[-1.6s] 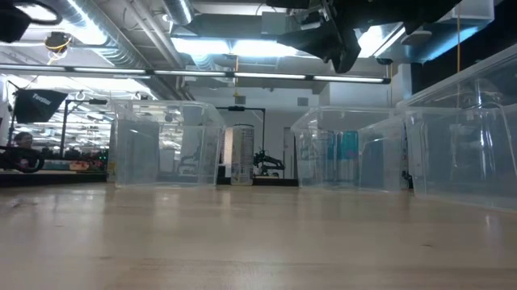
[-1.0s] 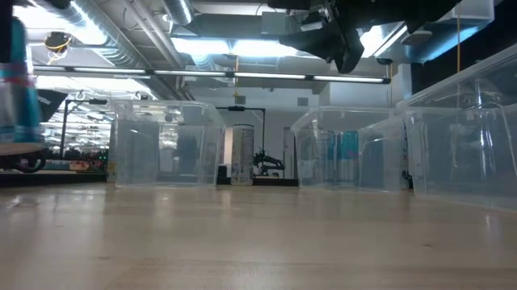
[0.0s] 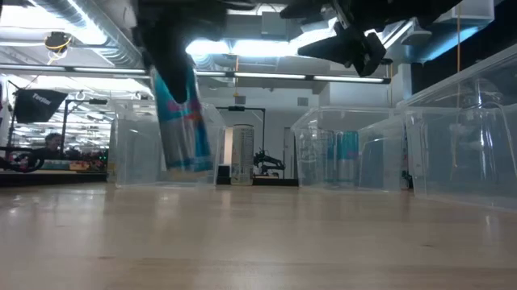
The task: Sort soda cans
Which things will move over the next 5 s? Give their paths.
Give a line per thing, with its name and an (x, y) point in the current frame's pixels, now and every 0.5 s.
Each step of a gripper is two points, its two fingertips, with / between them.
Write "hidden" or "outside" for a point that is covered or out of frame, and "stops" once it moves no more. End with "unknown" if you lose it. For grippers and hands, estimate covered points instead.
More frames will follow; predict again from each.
blue and silver Red Bull can: (182, 118) (185, 129) (189, 139) (185, 140) (179, 140) (176, 139) (176, 139) (176, 137) (221, 89) (293, 52) (336, 123)
robot's left gripper: (182, 111)/(185, 104) (193, 127)/(194, 120) (191, 108)/(189, 97) (148, 30)/(143, 10) (98, 21)/outside (87, 52)/(70, 38) (85, 57)/(65, 45) (85, 57)/(66, 44) (86, 56)/(66, 42) (87, 55)/(67, 42) (90, 53)/(70, 41)
robot's right gripper: (297, 50)/(281, 16) (302, 58)/(283, 24) (302, 58)/(283, 25) (301, 57)/(282, 23) (256, 41)/(237, 14) (199, 57)/(176, 42) (184, 103)/(161, 94) (173, 95)/(157, 88) (209, 49)/(190, 45) (307, 37)/(297, 32) (334, 113)/(325, 108)

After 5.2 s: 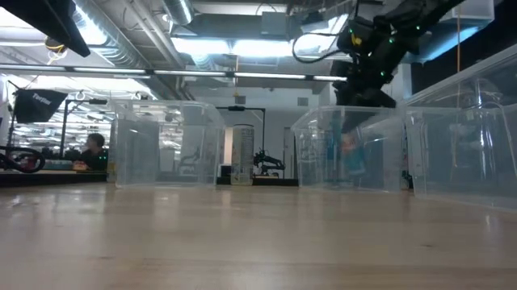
robot's left gripper: (90, 54)/(70, 41) (89, 54)/(71, 40) (90, 52)/(71, 38) (91, 52)/(71, 38) (90, 53)/(73, 37) (103, 47)/(97, 33) (58, 65)/(41, 40) outside outside outside outside
robot's right gripper: (340, 129)/(331, 123) (343, 140)/(333, 132) (354, 140)/(341, 130) (341, 104)/(332, 94) (293, 57)/(289, 39) (260, 56)/(251, 29) (235, 60)/(219, 23) (215, 37)/outside (208, 19)/outside (208, 24)/outside (211, 33)/outside

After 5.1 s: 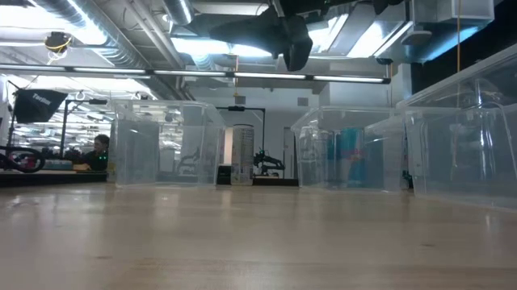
blue and silver Red Bull can: hidden hidden hidden hidden hidden (127, 95) (170, 103) (188, 115) (195, 131) (188, 137) (181, 142)
robot's left gripper: outside outside outside outside (16, 51)/outside (140, 73)/(128, 53) (169, 81)/(156, 64) (199, 73)/(189, 56) (221, 108)/(214, 98) (211, 103)/(203, 92) (210, 89)/(201, 79)
robot's right gripper: (211, 33)/outside (211, 32)/outside (213, 37)/outside (284, 47)/(253, 9) (333, 80)/(296, 46) (262, 117)/(238, 75) (235, 123)/(235, 122) (226, 142)/(226, 142) (266, 157)/(265, 157) (280, 149)/(279, 148) (234, 157)/(234, 156)

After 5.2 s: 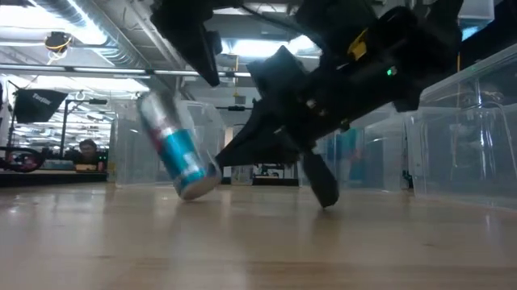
blue and silver Red Bull can: (179, 144) (146, 171) (140, 176) (139, 176) (138, 166) (148, 112) (158, 58) (171, 45) (176, 51) (181, 59) (187, 69)
robot's left gripper: (218, 83)/(212, 74) (182, 84)/(175, 78) (138, 128)/(110, 127) (141, 168)/(112, 174) (129, 183)/(109, 188) (145, 123)/(123, 117) (158, 77)/(132, 66) (186, 63)/(163, 49) (191, 69)/(171, 52) (194, 106)/(180, 100) (200, 106)/(192, 105)
robot's right gripper: (221, 164)/(220, 163) (223, 165)/(223, 164) (230, 166)/(230, 165) (232, 170)/(232, 169) (232, 170)/(232, 169) (255, 90)/(254, 89) (243, 26)/(238, 17) outside (250, 13)/outside (244, 18)/outside (248, 51)/(231, 15)

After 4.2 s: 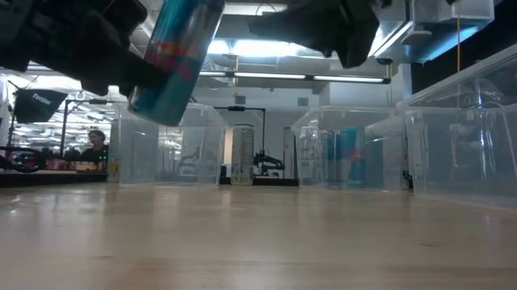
blue and silver Red Bull can: (178, 53) (183, 63) (189, 73) (195, 83) (196, 92) (263, 43) hidden hidden hidden hidden hidden
robot's left gripper: (187, 94)/(166, 79) (195, 117)/(185, 117) (198, 108)/(190, 107) (196, 111)/(186, 111) (198, 107)/(186, 107) (184, 68)/(167, 59) (203, 22)/(186, 15) outside outside outside (192, 15)/(186, 6)
robot's right gripper: (249, 28)/outside (246, 16)/outside (240, 73)/(223, 36) (224, 72)/(211, 42) (221, 76)/(211, 52) (285, 31)/(274, 7) outside outside outside outside outside

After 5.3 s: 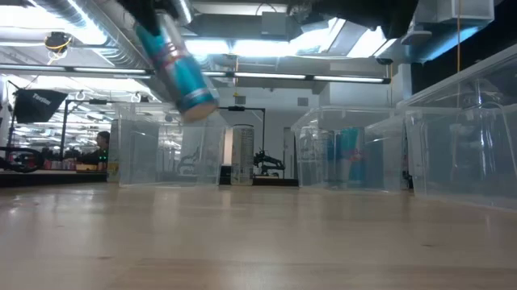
blue and silver Red Bull can: (176, 68) (150, 102) (124, 136) (126, 137) (128, 137) (129, 138) (129, 138) (129, 138) (144, 138) (176, 141) (213, 142)
robot's left gripper: (169, 52)/(154, 36) (137, 108)/(117, 94) (141, 115)/(123, 102) (149, 104)/(123, 84) (136, 68)/(110, 45) (108, 93)/(77, 78) (95, 156)/(59, 151) (97, 178)/(85, 181) (112, 167)/(112, 167) (149, 177)/(149, 177) (188, 182)/(188, 182)
robot's right gripper: (310, 6)/outside (313, 20)/outside (310, 32)/outside (311, 34)/(298, 0) (314, 41)/(299, 7) (305, 41)/(291, 7) (300, 52)/(286, 16) (300, 52)/(286, 16) (301, 52)/(286, 16) (296, 50)/(283, 14) (282, 51)/(273, 14)

